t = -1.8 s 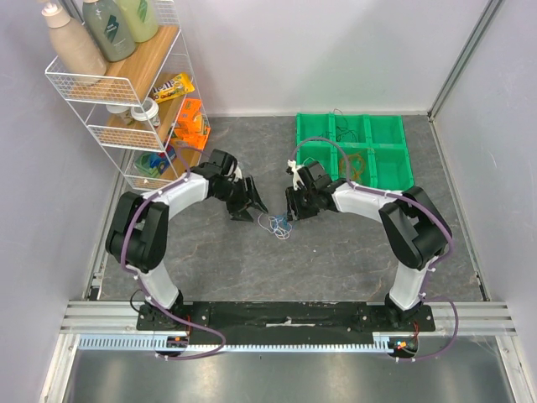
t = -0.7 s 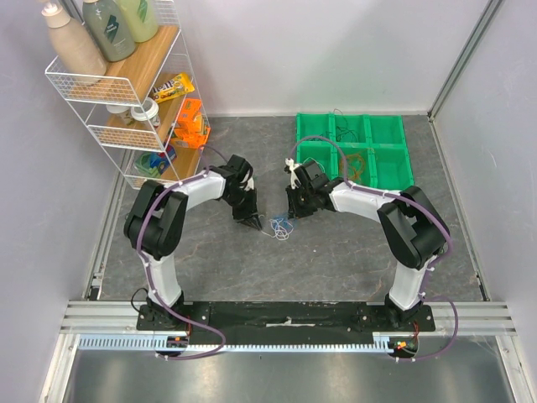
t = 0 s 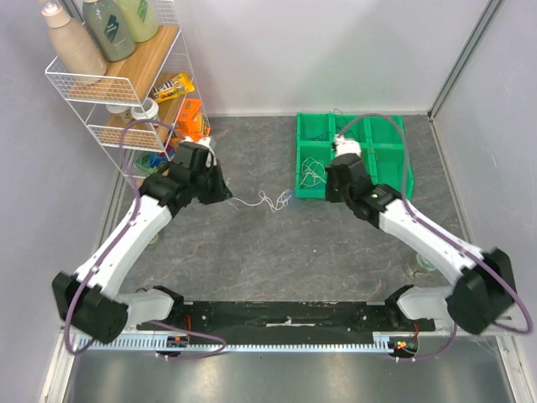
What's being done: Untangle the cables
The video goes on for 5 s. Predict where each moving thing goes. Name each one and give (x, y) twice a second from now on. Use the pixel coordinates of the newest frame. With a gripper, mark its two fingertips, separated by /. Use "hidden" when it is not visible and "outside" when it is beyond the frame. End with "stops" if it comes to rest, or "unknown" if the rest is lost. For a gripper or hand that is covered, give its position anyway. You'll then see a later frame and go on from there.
white cable: (267, 200) (257, 175) (244, 166) (216, 156) (160, 170) (141, 186) (186, 203) (222, 210) (252, 238) (255, 234) (255, 232)
blue cable: (305, 194) (341, 175) (356, 161) (357, 156) (390, 155) (410, 149) (401, 135) (377, 139) (389, 151) (390, 161) (389, 152)
robot's left gripper: (231, 195)/(231, 195) (156, 168)/(156, 168) (131, 160)/(131, 160) (91, 158)/(91, 158) (69, 154)/(69, 154) (60, 165)/(60, 165) (134, 152)/(134, 152) (210, 177)/(210, 177) (232, 195)/(232, 195) (232, 197)/(232, 197) (237, 196)/(237, 196)
robot's right gripper: (328, 188)/(328, 188) (406, 163)/(406, 163) (438, 141)/(438, 141) (456, 141)/(456, 141) (458, 138)/(458, 138) (445, 119)/(445, 119) (414, 115)/(414, 115) (405, 116)/(405, 116) (416, 123)/(416, 123) (416, 124)/(416, 124) (402, 114)/(402, 114)

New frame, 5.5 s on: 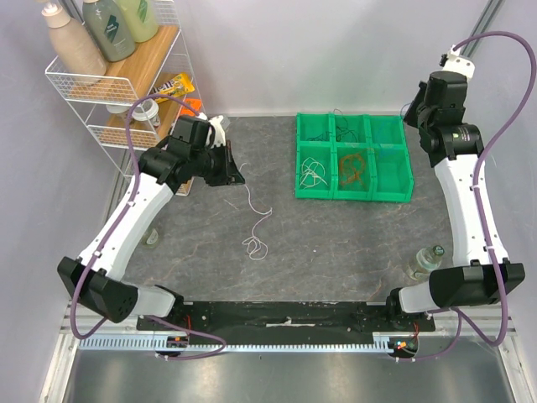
white cable: (256, 227) (256, 227) (256, 227) (259, 233) (263, 239) (264, 239) (263, 238) (262, 241) (261, 241) (282, 205) (305, 171)
blue cable: (388, 146) (390, 169) (388, 177) stops
robot's left gripper: (244, 181)/(244, 181) (245, 181)/(245, 181) (245, 181)/(245, 181) (252, 194)/(252, 194) (254, 230)/(254, 230) (246, 231)/(255, 227) (224, 221)/(237, 216) (209, 215)/(224, 211) (209, 215)/(224, 214) (208, 210)/(223, 211) (212, 216)/(228, 218)
robot's right gripper: (417, 109)/(417, 109) (412, 147)/(412, 147) (397, 158)/(409, 162) (353, 167)/(369, 169) (299, 217)/(312, 212) (295, 226)/(309, 220) (259, 232)/(279, 221) (245, 250)/(262, 234) (257, 245)/(257, 245) (252, 225)/(252, 225) (288, 148)/(288, 148)

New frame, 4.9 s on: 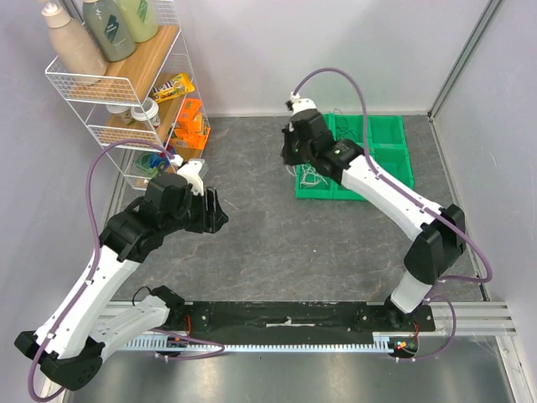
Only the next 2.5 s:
white cable: (302, 170) (310, 174) stops
robot's left gripper: (212, 215)/(227, 218) (214, 217)/(229, 220) (216, 215)/(232, 218) (220, 216)/(234, 218) (220, 217)/(237, 219) (227, 196)/(244, 196)
robot's right gripper: (282, 154)/(282, 154) (300, 144)/(300, 144) (304, 162)/(306, 162) (304, 154)/(317, 152) (300, 178)/(311, 175) (318, 195)/(342, 188)

